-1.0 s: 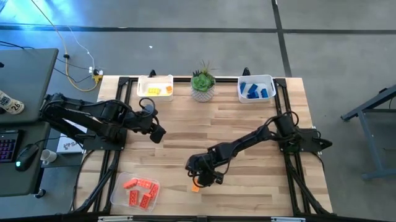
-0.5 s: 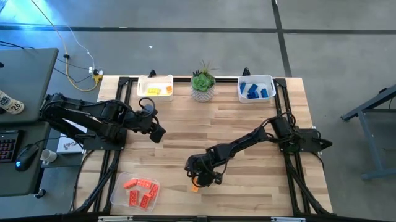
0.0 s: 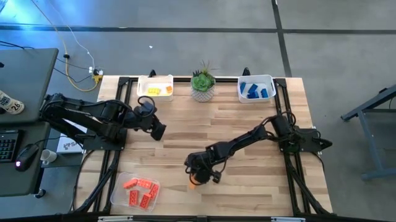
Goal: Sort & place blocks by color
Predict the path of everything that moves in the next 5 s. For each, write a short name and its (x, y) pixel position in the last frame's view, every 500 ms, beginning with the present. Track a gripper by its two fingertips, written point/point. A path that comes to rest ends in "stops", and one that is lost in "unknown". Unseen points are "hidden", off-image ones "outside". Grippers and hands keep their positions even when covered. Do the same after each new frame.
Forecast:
orange toy block: (193, 183) (183, 151) (173, 120) (167, 96) (166, 85) (166, 81) (164, 80) (159, 79) (155, 85) stops
robot's left gripper: (159, 121)/(166, 127) (156, 102)/(163, 107) (149, 90)/(157, 94) (154, 81)/(159, 83) (159, 80)/(163, 82) (164, 79)/(167, 80) (165, 78)/(166, 78) (155, 75)/(158, 77) (156, 79)/(162, 82) (156, 91)/(160, 96) (156, 105)/(157, 112)
robot's right gripper: (199, 179)/(195, 176) (190, 151)/(188, 148) (176, 120)/(176, 115) (172, 99)/(173, 94) (171, 89)/(173, 85) (170, 87)/(172, 82) (171, 85)/(174, 78) (172, 84)/(177, 75) (173, 87)/(178, 78) (180, 88)/(186, 80) (186, 85)/(192, 78)

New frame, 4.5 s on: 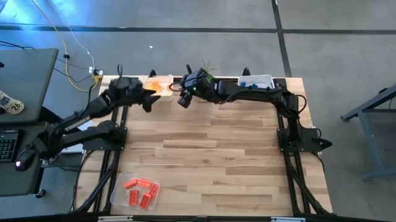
robot's left gripper: (156, 91)/(160, 96) (156, 105)/(157, 112) stops
robot's right gripper: (180, 88)/(186, 80) (186, 85)/(192, 78) (202, 84)/(208, 76) (230, 90)/(236, 83) (245, 104)/(250, 99) (250, 107)/(254, 102) (253, 112)/(257, 107) stops

